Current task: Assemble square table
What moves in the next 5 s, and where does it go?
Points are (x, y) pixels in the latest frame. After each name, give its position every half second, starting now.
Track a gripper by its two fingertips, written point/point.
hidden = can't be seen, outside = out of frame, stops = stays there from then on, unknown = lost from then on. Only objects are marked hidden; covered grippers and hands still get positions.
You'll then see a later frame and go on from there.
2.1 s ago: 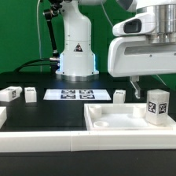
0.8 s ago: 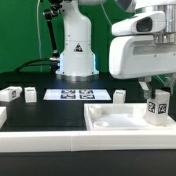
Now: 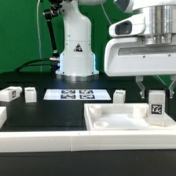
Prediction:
gripper: (150, 98)/(165, 97) (152, 97)/(166, 98) (155, 97)/(166, 99) (147, 96)/(174, 98) (144, 97)/outside (144, 99)/outside (145, 100)/(170, 96) (149, 100)/(165, 97) (150, 99)/(163, 98) (151, 99)/(167, 99) (152, 98)/(166, 99)

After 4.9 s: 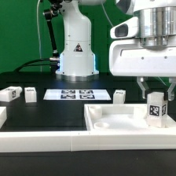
gripper: (152, 98)/(166, 99) (155, 98)/(166, 99) (152, 97)/(170, 100) (148, 98)/outside (147, 99)/outside (146, 101)/(171, 96) (150, 100)/(165, 97) (151, 99)/(164, 98) (152, 98)/(167, 99) (154, 98)/(167, 100) (147, 98)/(174, 101)

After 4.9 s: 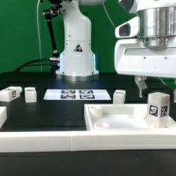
white table leg with tags: (158, 110) (158, 110) (158, 110) (158, 110) (158, 110) (158, 110) (156, 110) (152, 110) (151, 110) (149, 110) (148, 109)
white square tabletop: (128, 119) (128, 119) (128, 119) (128, 119) (128, 119) (128, 119) (126, 118) (123, 117) (122, 117) (120, 117) (120, 117)
gripper: (151, 98)/(171, 100) (145, 99)/outside (149, 100)/outside (149, 101)/(174, 98) (148, 101)/(167, 98) (152, 100)/(164, 99) (150, 100)/(165, 100) (148, 99)/(163, 100) (140, 98)/(158, 100) (129, 83)/(161, 85) (128, 81)/(161, 83)

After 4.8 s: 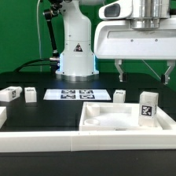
gripper: (128, 81)/(161, 82) (129, 81)/(162, 82) (118, 79)/(148, 80) (113, 80)/(143, 81) (108, 80)/(134, 81) (106, 81)/(131, 82) (106, 90)/(130, 91) (102, 88)/(126, 90) (102, 88)/(125, 90) (104, 90)/(128, 89) (105, 89)/(129, 89)

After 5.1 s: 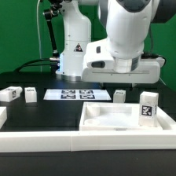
white table leg with tags: (119, 97) (119, 97) (119, 97) (119, 97) (118, 97) (116, 95) (111, 83) (106, 71) (102, 70) (98, 68) (95, 67)
gripper: (106, 89)/(129, 89) (104, 90)/(127, 90) (106, 95)/(129, 96) (106, 99)/(129, 99) (111, 99)/(123, 99) (111, 99)/(122, 99) (105, 84)/(116, 83) (99, 74)/(111, 73) (95, 65)/(109, 64) (94, 65)/(108, 64) (85, 59)/(99, 58)

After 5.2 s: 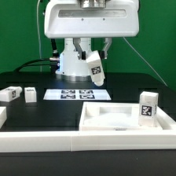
white table leg with tags: (96, 68) (88, 70) (80, 73) (79, 79) (78, 80) (73, 84) (83, 88) (89, 93) (92, 98) (92, 101) (92, 105)
gripper: (85, 59)/(99, 59) (78, 59)/(93, 60) (72, 60)/(87, 61) (68, 63)/(83, 66) (66, 63)/(81, 67) (65, 68)/(80, 72) (78, 73)/(93, 76) (80, 76)/(95, 79) (82, 82)/(97, 85) (84, 86)/(98, 88) (83, 91)/(97, 93)

